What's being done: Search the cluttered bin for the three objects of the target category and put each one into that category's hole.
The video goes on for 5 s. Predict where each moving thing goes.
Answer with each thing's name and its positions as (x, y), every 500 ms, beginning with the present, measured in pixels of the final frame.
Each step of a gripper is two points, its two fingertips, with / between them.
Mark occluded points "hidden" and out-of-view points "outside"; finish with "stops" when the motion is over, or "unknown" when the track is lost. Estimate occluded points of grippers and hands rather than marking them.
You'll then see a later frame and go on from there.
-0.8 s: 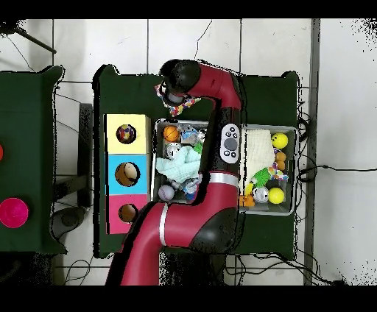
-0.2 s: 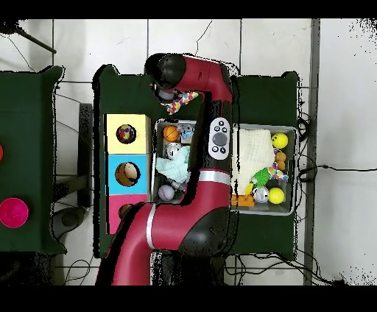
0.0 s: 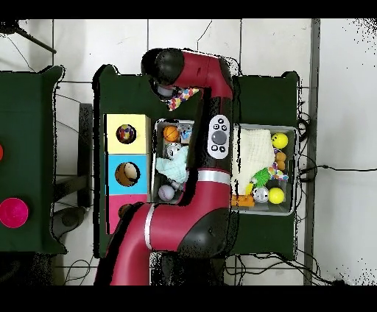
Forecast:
multicolored polka-dot cloth: (176, 94) (178, 87) (176, 93) (170, 113) (168, 130) (162, 136) (146, 142) (126, 147) (131, 140) (136, 132) (134, 125)
gripper: (170, 88)/(170, 88) (171, 78)/(171, 78) (170, 86)/(170, 86) (161, 108)/(161, 108) (160, 121)/(160, 121) (162, 126)/(162, 126) (144, 130)/(144, 130) (125, 140)/(125, 140) (133, 135)/(133, 135) (145, 128)/(145, 128) (140, 130)/(140, 130)

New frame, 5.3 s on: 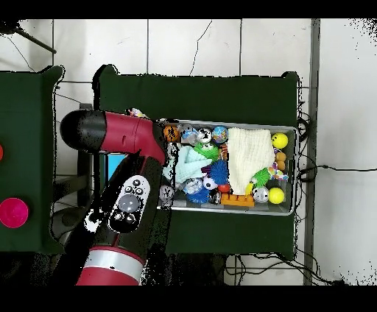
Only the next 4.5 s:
multicolored polka-dot cloth: (129, 122) (127, 123) (126, 124) hidden (123, 130) stops

